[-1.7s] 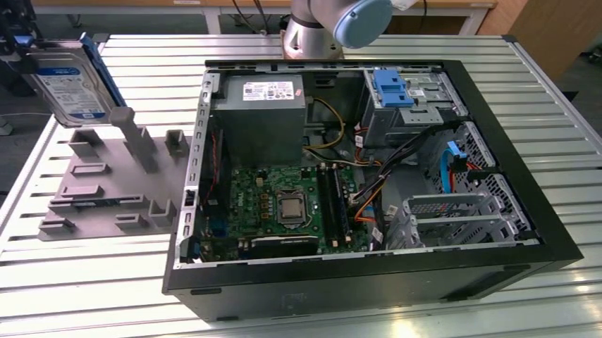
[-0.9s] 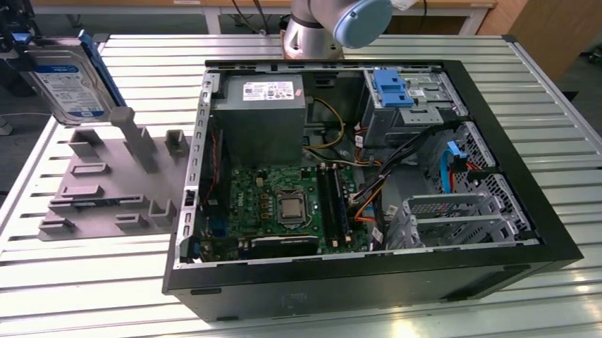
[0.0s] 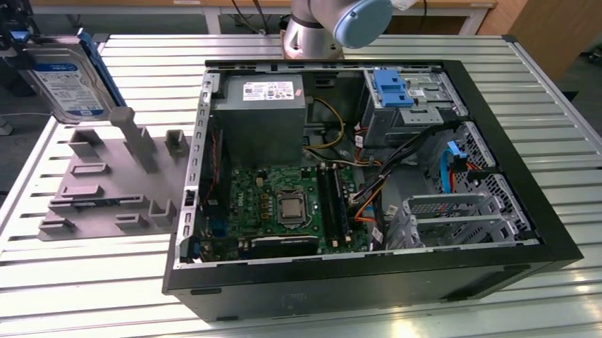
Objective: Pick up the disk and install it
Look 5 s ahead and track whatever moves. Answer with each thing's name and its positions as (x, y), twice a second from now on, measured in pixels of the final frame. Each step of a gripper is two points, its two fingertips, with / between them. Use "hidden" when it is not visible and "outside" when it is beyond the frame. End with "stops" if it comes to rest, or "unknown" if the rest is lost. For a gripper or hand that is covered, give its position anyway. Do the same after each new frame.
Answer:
hard disk in blue caddy: (72, 79) (72, 78) (71, 77) (70, 76) (70, 75) (69, 74) (67, 72) (66, 70) (65, 69) stops
gripper: (39, 58)/(31, 70) (38, 58)/(30, 69) (38, 57)/(30, 68) (37, 56)/(29, 67) (36, 55)/(28, 66) (35, 53)/(27, 65) (33, 51)/(25, 63) (32, 49)/(24, 61) (30, 47)/(22, 58) (29, 44)/(20, 56) (27, 42)/(18, 54)

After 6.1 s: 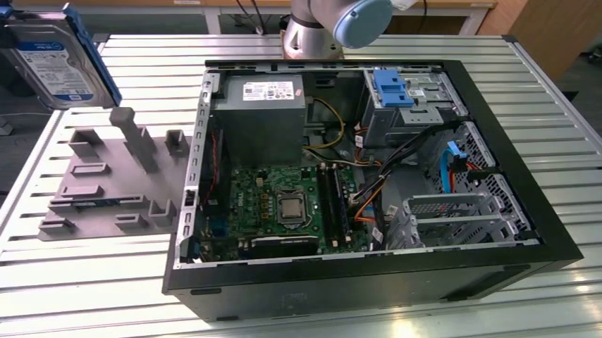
hard disk in blue caddy: (59, 60) (58, 58) (56, 56) (55, 54) (54, 52) (52, 50) (50, 47) (49, 45) (47, 43) (46, 41) (45, 39)
gripper: (23, 37)/(14, 49) (22, 35)/(13, 47) (20, 33)/(11, 45) (19, 31)/(9, 42) (17, 29)/(8, 40) (15, 26)/(6, 38) (14, 24)/(4, 35) (12, 21)/(2, 33) (10, 19)/outside (8, 16)/outside (5, 13)/outside

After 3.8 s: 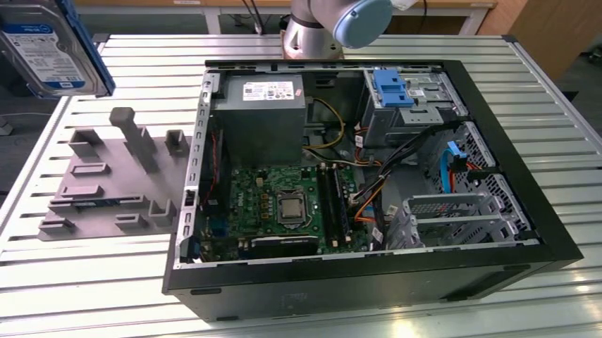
hard disk in blue caddy: (48, 44) (47, 42) (45, 39) (44, 37) (43, 34) (41, 31) (40, 28) (39, 25) (37, 23) (36, 21) (34, 17)
gripper: (11, 20)/(0, 31) (9, 17)/outside (6, 14)/outside (4, 11)/outside (1, 7)/outside outside outside outside outside outside outside

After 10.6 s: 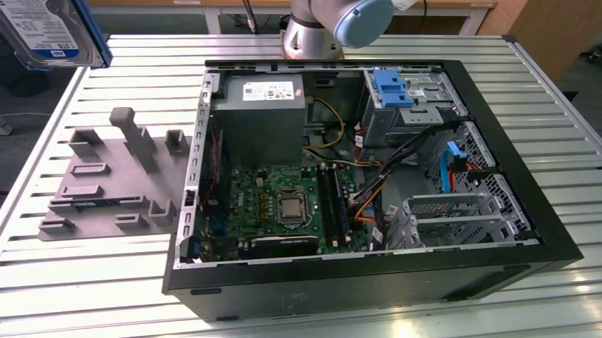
hard disk in blue caddy: (44, 11) (46, 11) (47, 11) (49, 12) (50, 12) (52, 12) (53, 13) (55, 13) (58, 14) stops

